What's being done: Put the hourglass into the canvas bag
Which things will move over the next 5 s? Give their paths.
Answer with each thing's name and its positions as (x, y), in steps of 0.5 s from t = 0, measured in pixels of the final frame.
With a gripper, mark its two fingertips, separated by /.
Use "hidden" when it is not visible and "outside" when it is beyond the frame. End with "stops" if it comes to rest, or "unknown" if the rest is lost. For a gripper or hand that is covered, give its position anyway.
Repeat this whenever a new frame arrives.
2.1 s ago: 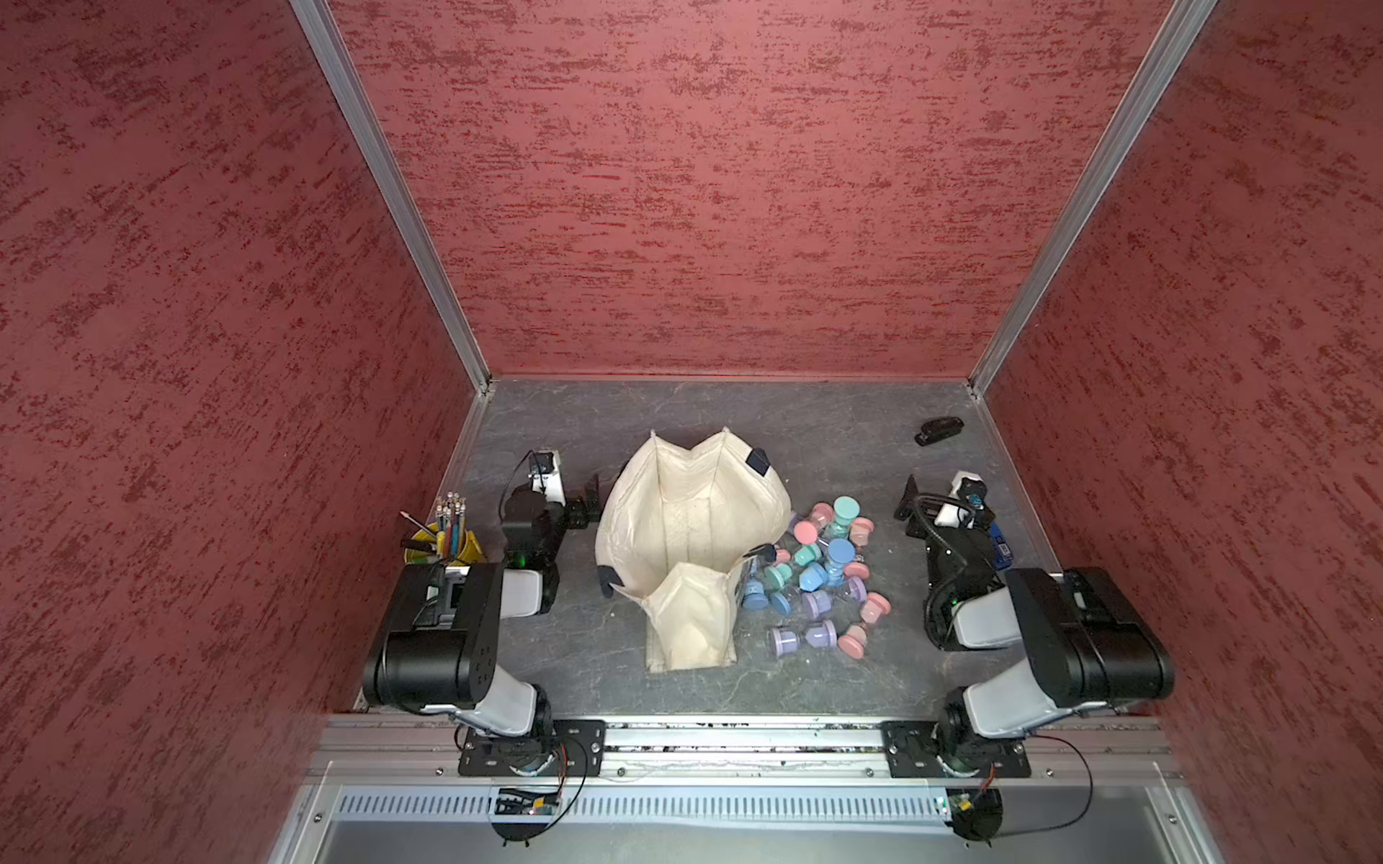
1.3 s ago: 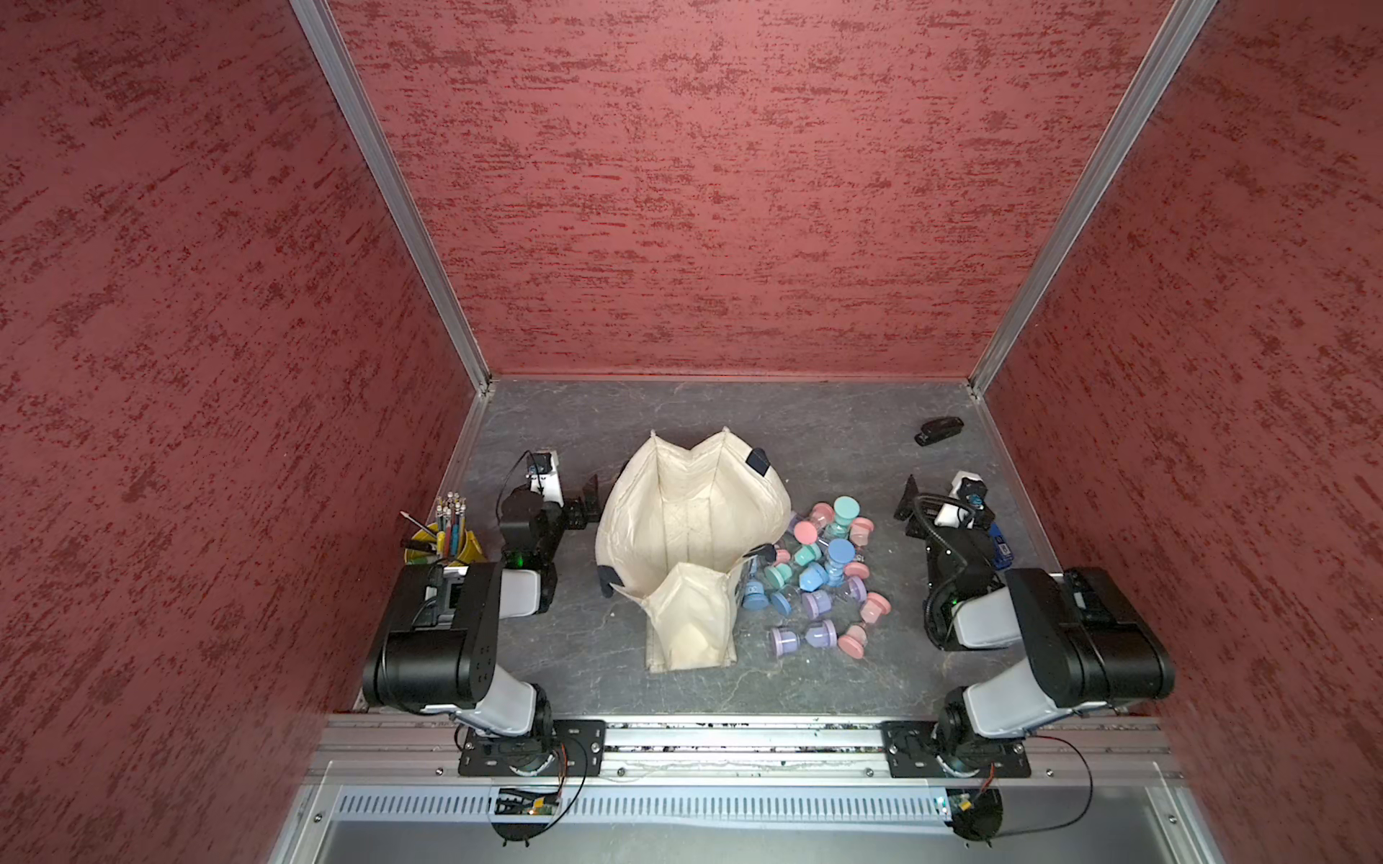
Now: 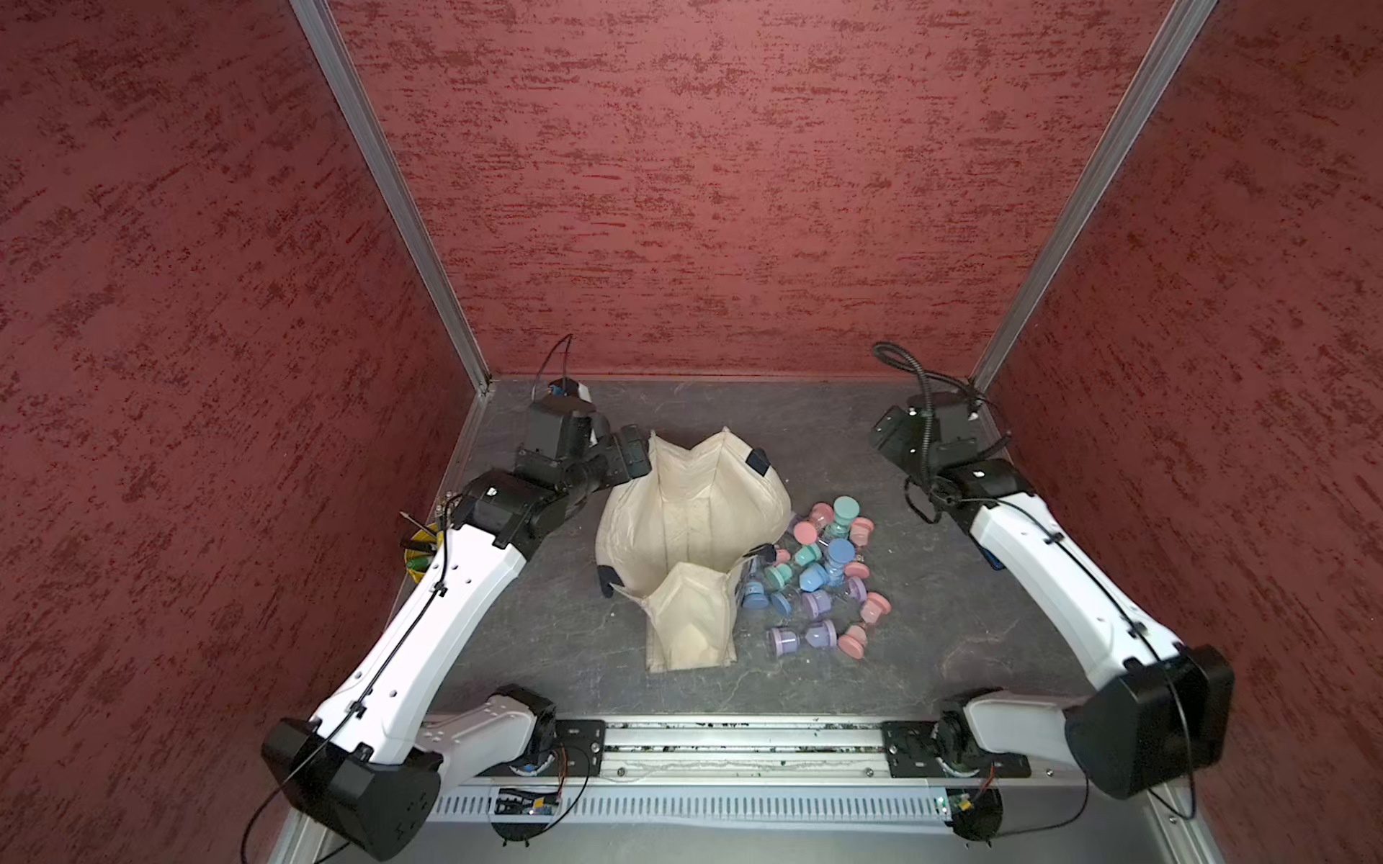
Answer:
teal hourglass: (841, 518) (841, 518) (841, 518) (841, 518) (841, 518) (841, 518) (841, 518) (841, 518) (841, 518) (833, 499) (809, 442)
left gripper: (644, 436)/(648, 471) (631, 471)/(635, 503) (629, 495)/(631, 521) (631, 499)/(629, 521) (631, 506)/(627, 527) stops
right gripper: (886, 415)/(877, 445) (880, 440)/(872, 466) (850, 479)/(845, 506) (834, 495)/(843, 521) (827, 504)/(847, 525) (826, 511)/(851, 527) (826, 508)/(851, 521) (828, 510)/(849, 521) (830, 510)/(849, 521) (826, 490)/(843, 503) (813, 431)/(822, 449)

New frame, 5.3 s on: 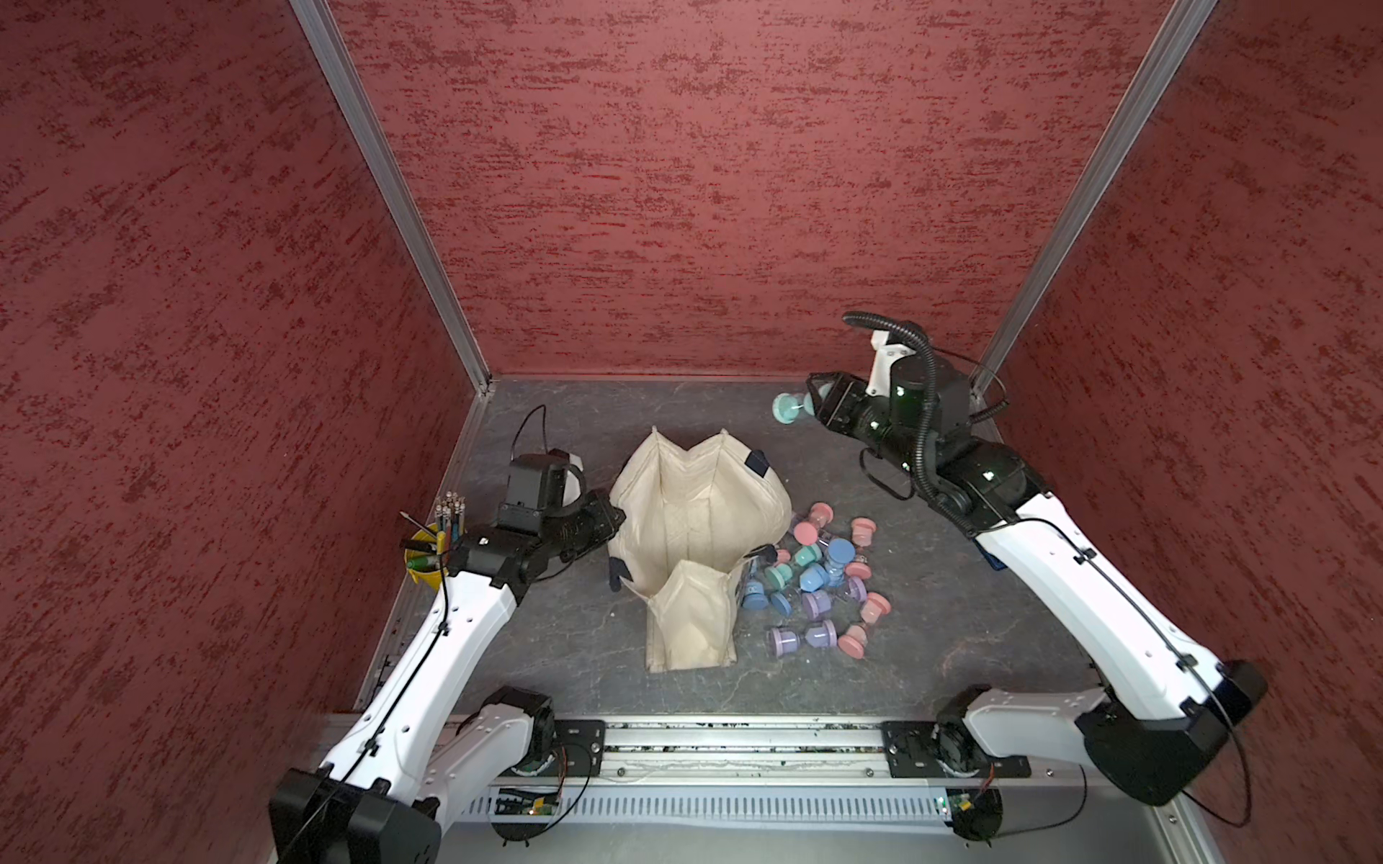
teal hourglass: (795, 408) (695, 493) (687, 510) (679, 527) (672, 542) stops
pink hourglass: (858, 551) (858, 551) (858, 551) (858, 551) (858, 551) (858, 551) (858, 551) (859, 550) (862, 549) (870, 545) (871, 466)
right gripper: (806, 395)/(810, 417) (702, 467)/(711, 489) (735, 456)/(741, 479) (767, 444)/(771, 469) (805, 445)/(807, 471) (872, 516)/(871, 541) (861, 533)/(873, 550) (854, 543)/(871, 554) (854, 544)/(871, 551) (860, 540)/(877, 547) (862, 464)/(877, 472)

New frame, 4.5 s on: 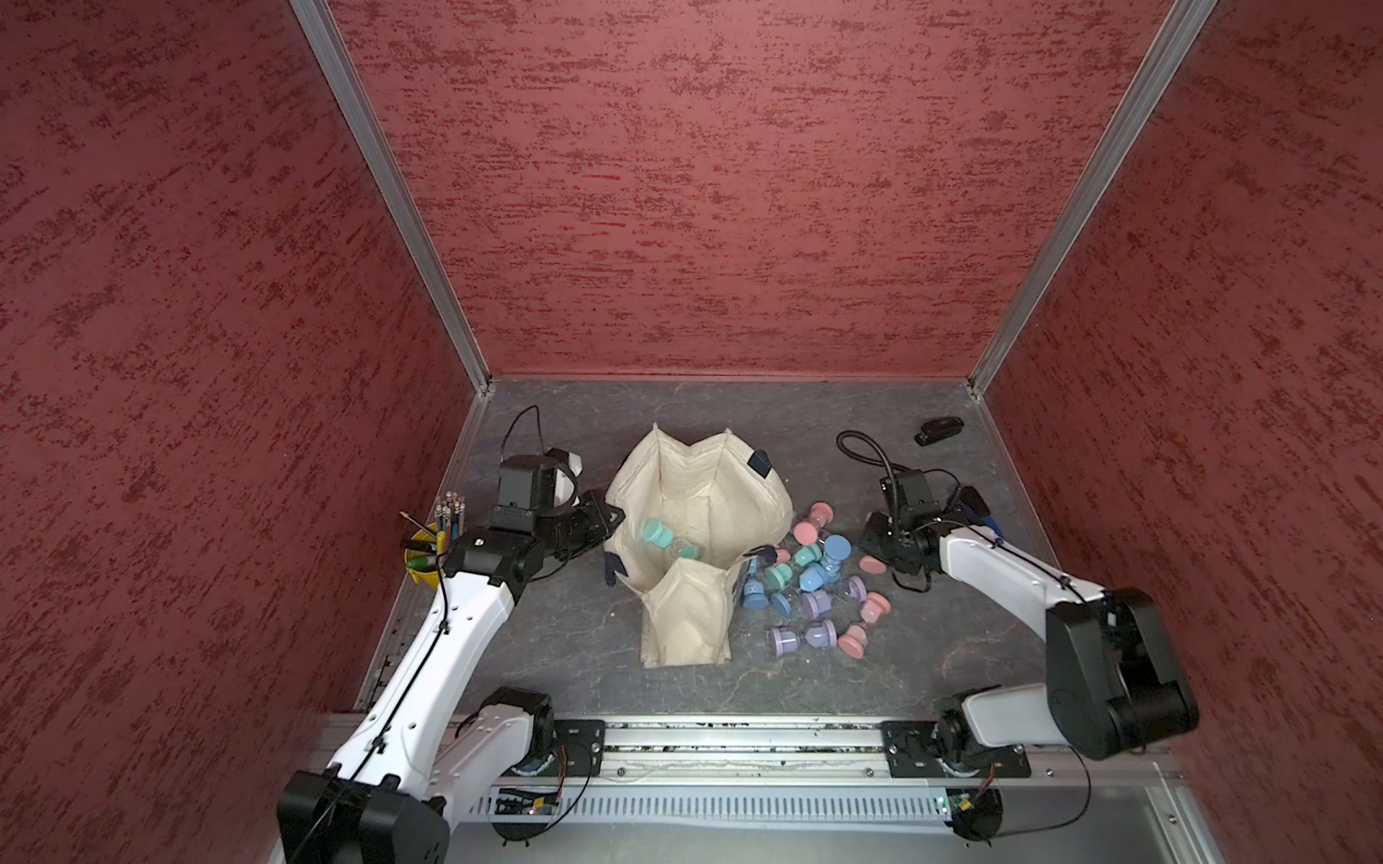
pink hourglass: (871, 544) (871, 460) (789, 469) (707, 477) (696, 499) (678, 521) (683, 532) (685, 539) (696, 560) stops
right gripper: (860, 540)/(877, 546) (862, 458)/(877, 467) (780, 470)/(796, 473) (698, 482)/(715, 480) (687, 501)/(705, 499) (672, 525)/(687, 518) (674, 539)/(690, 527) (670, 541)/(687, 524) (681, 532)/(690, 508) (779, 513)/(791, 497) (834, 511)/(850, 505)

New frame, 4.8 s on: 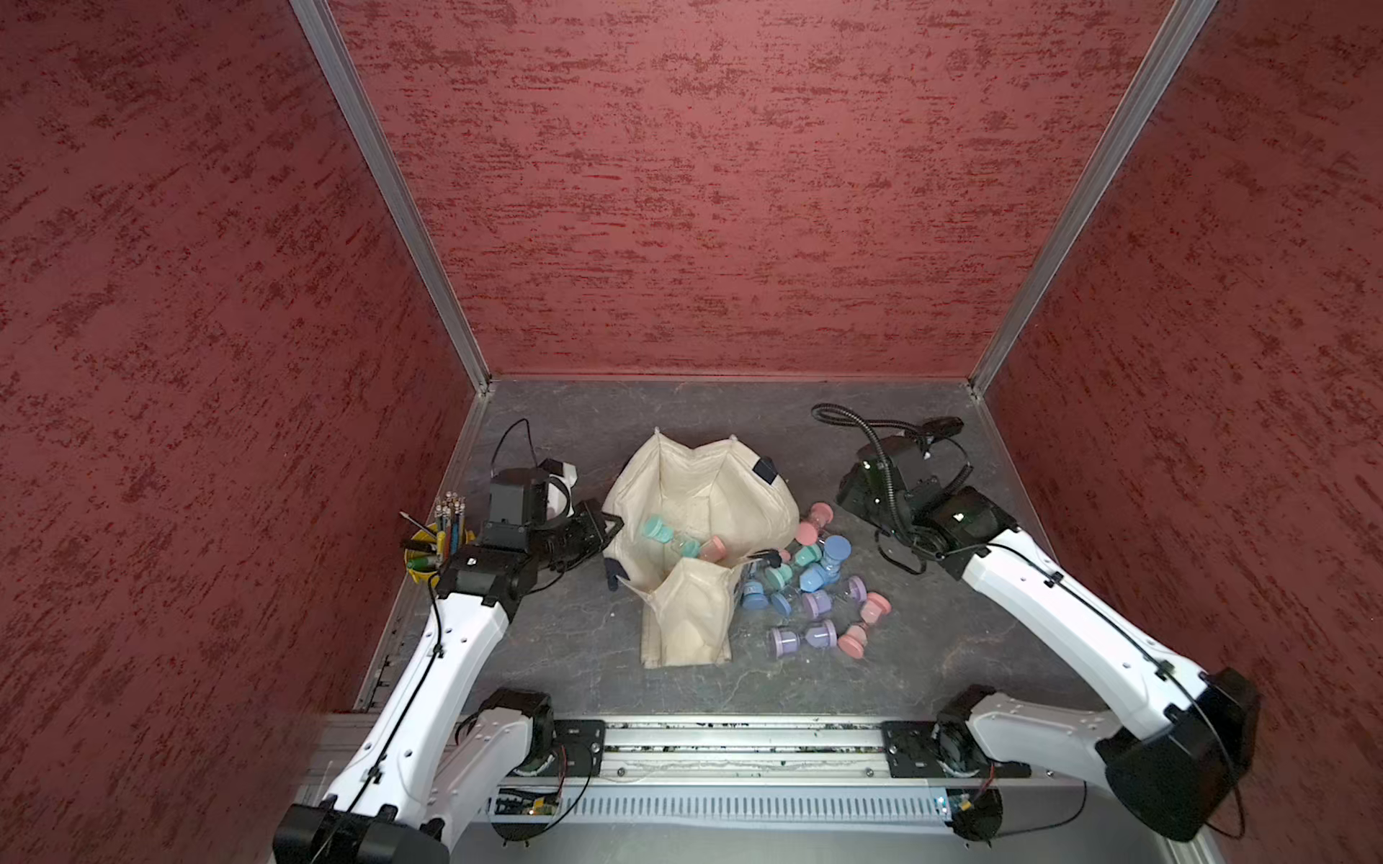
blue hourglass: (832, 559) (832, 559) (832, 559) (832, 559) (832, 559) (837, 549) (840, 515) (812, 478) (720, 490) (715, 499) (713, 509)
right gripper: (838, 501)/(851, 490) (828, 525)/(848, 526) (821, 543)/(844, 554) (821, 547)/(843, 559) (822, 549)/(843, 559) (829, 541)/(848, 551) (838, 505)/(851, 520) (815, 467)/(822, 488) (722, 475)/(730, 497) (715, 484)/(726, 505) (712, 494)/(723, 515)

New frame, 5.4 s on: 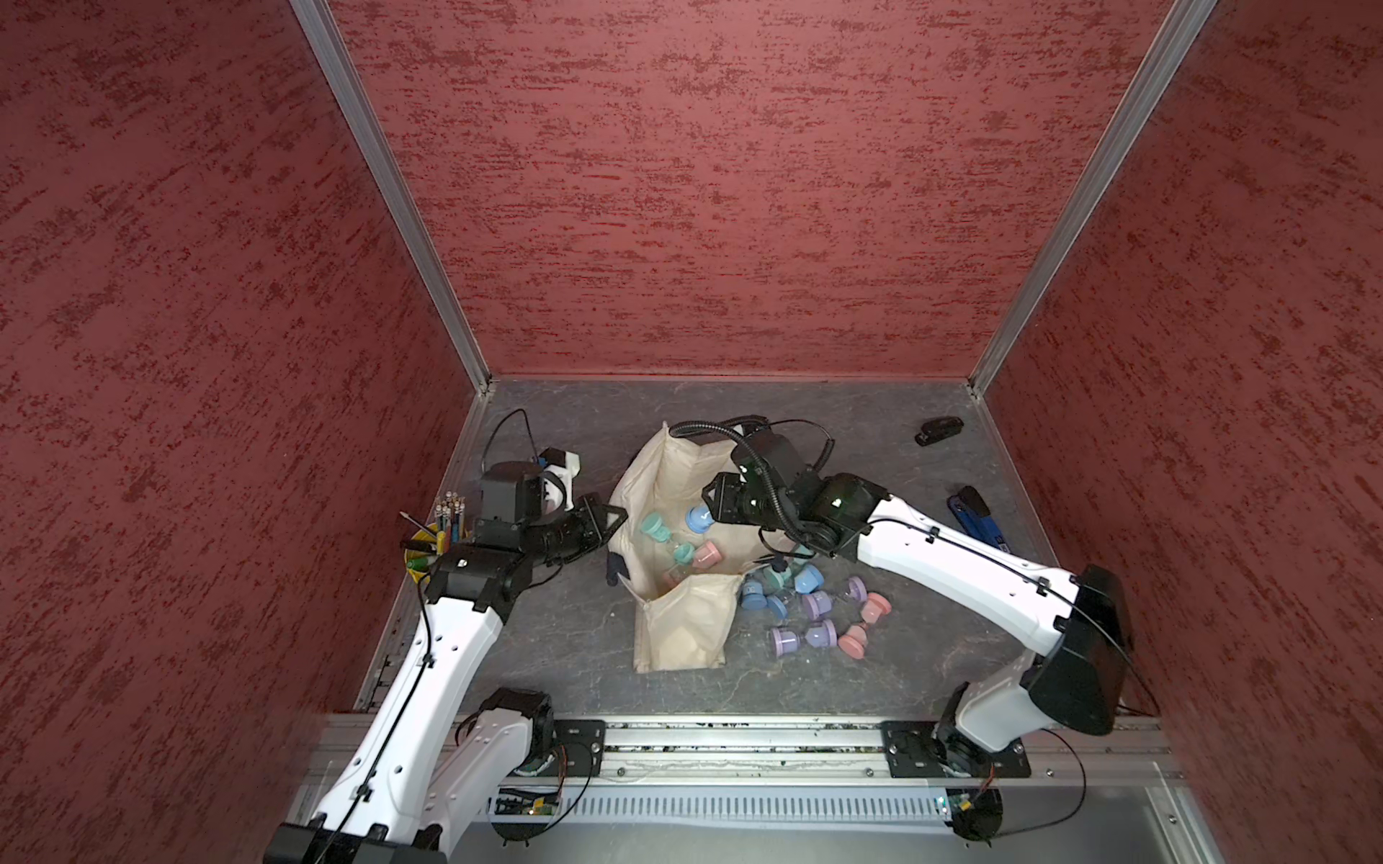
blue hourglass: (711, 514) (696, 534) (692, 543) (689, 553) (687, 563) stops
right gripper: (709, 499)/(720, 521) (691, 518)/(705, 536) (686, 528)/(700, 545) (682, 538)/(696, 554) (676, 538)/(690, 555) (670, 521)/(681, 544) (733, 491)/(740, 518) (809, 517)/(818, 540) (856, 579)/(871, 598) (854, 613)/(875, 629) (851, 620)/(873, 635)

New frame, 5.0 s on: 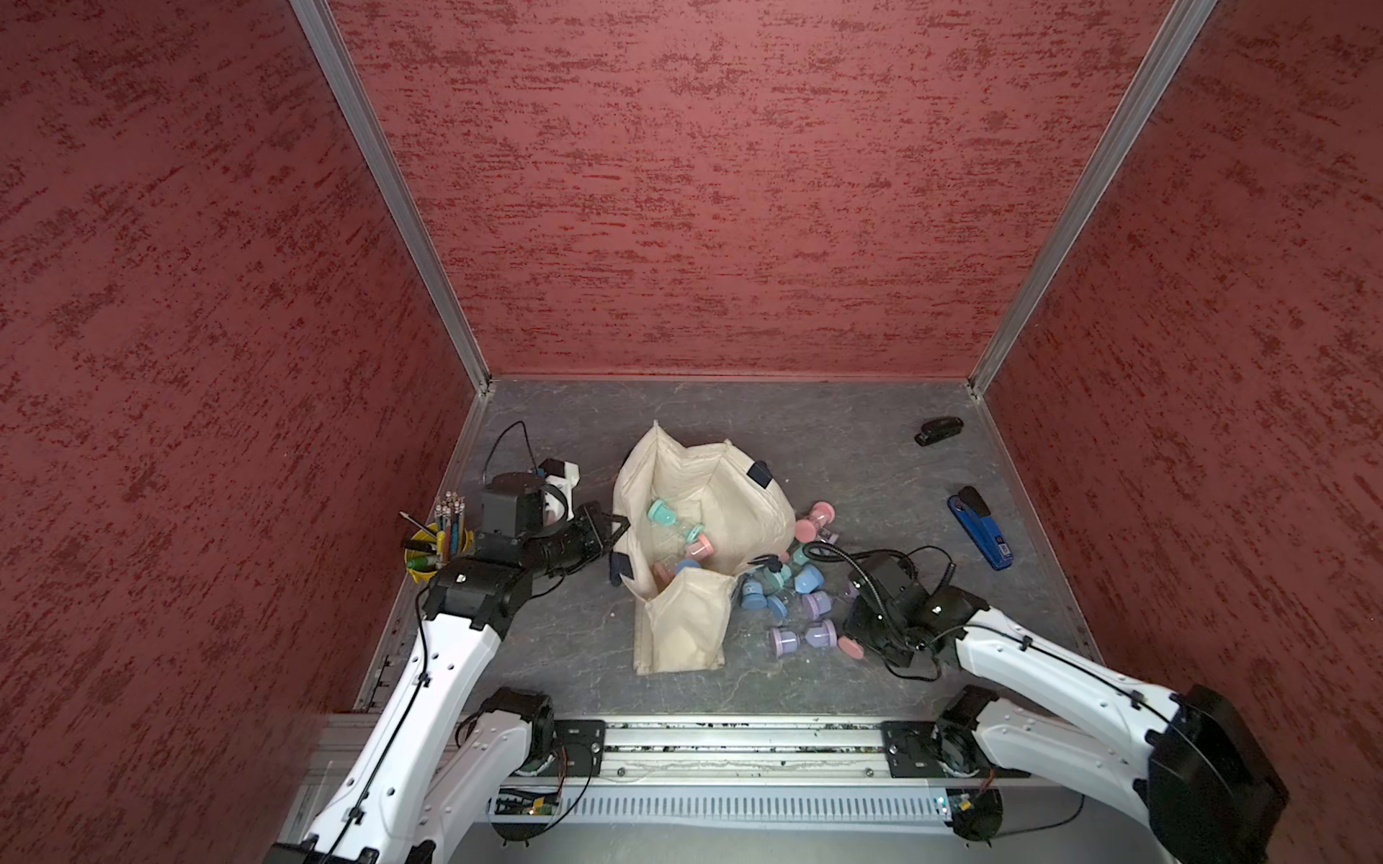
pink hourglass: (864, 624) (862, 626) hidden (862, 470) (793, 449) (760, 457) (726, 463) (705, 469) (698, 477) (685, 499) (674, 512)
right gripper: (851, 620)/(873, 635) (851, 620)/(871, 633) (857, 571)/(874, 582) (845, 475)/(864, 481) (778, 451)/(798, 455) (747, 462)/(766, 464) (713, 470)/(733, 469) (691, 477)/(711, 473) (685, 488)/(705, 484) (674, 511)/(694, 504) (663, 519)/(683, 511)

